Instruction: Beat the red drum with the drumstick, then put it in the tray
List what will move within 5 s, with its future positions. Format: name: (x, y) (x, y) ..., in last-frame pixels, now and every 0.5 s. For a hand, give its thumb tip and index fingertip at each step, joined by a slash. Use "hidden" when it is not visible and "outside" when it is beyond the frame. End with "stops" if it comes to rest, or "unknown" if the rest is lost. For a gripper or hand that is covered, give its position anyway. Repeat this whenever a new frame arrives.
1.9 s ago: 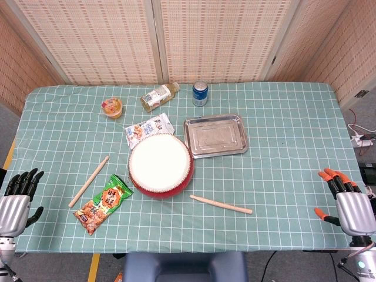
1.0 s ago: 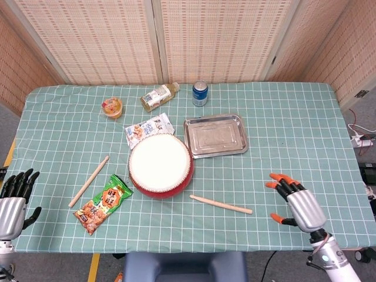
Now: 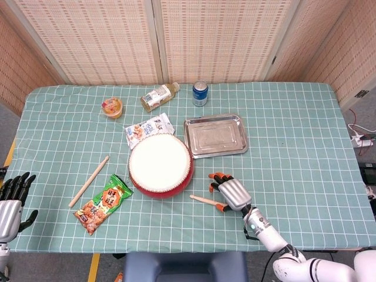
wooden drumstick: (221, 204) (217, 202) (216, 201) (215, 197) (223, 182) (239, 164) (240, 160) (245, 161) (244, 164) (239, 165) (239, 167)
left hand: (36, 211)/(35, 176) (36, 211)/(34, 176) (36, 212)/(34, 177) (35, 212)/(34, 177) (38, 214)/(36, 179) (39, 216)/(39, 180) (40, 217)/(41, 182) (40, 218)/(41, 182) stops
right hand: (217, 205)/(211, 191) (212, 205)/(206, 195) (208, 204)/(204, 196) (209, 201)/(205, 196) (219, 185)/(218, 178) (237, 165)/(235, 158) (242, 159)/(236, 156) (240, 164)/(233, 164) (237, 173)/(230, 173) (229, 182)/(228, 178) (225, 182)/(232, 181)

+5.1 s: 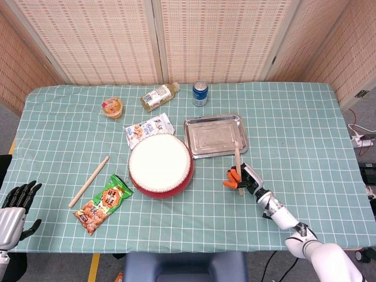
wooden drumstick: (239, 168) (243, 167) (239, 160) (219, 150) (200, 144) (193, 146) (200, 148) (195, 144) (199, 145) (199, 149) (198, 149)
right hand: (224, 182)/(233, 182) (230, 174)/(239, 179) (230, 170)/(242, 175) (218, 156)/(226, 159) (202, 151)/(208, 151) (193, 154)/(201, 153) (199, 153)/(206, 153) (196, 150)/(203, 151) (199, 151)/(206, 152) (199, 154)/(206, 154) (198, 154)/(205, 154)

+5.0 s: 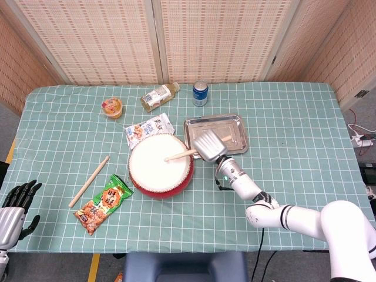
wooden drumstick: (198, 149) (197, 143) (201, 149) (198, 145) (201, 143) (201, 142) (201, 145) (202, 143) (211, 136) (227, 133) (223, 139)
right hand: (198, 154)/(205, 154) (197, 148)/(204, 150) (201, 153)/(208, 154) (199, 149)/(206, 152) (202, 149)/(209, 151) (201, 148)/(208, 150) (201, 150)/(208, 152) (201, 148)/(209, 150) (210, 140)/(218, 143) (226, 138)/(232, 140) (226, 141)/(225, 132)

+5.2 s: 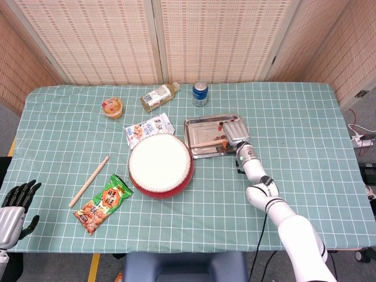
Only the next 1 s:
left hand: (38, 216)/(41, 184) (40, 214)/(43, 181) (43, 210)/(47, 177)
right hand: (224, 143)/(220, 129) (235, 140)/(230, 124) (278, 166)/(277, 141)

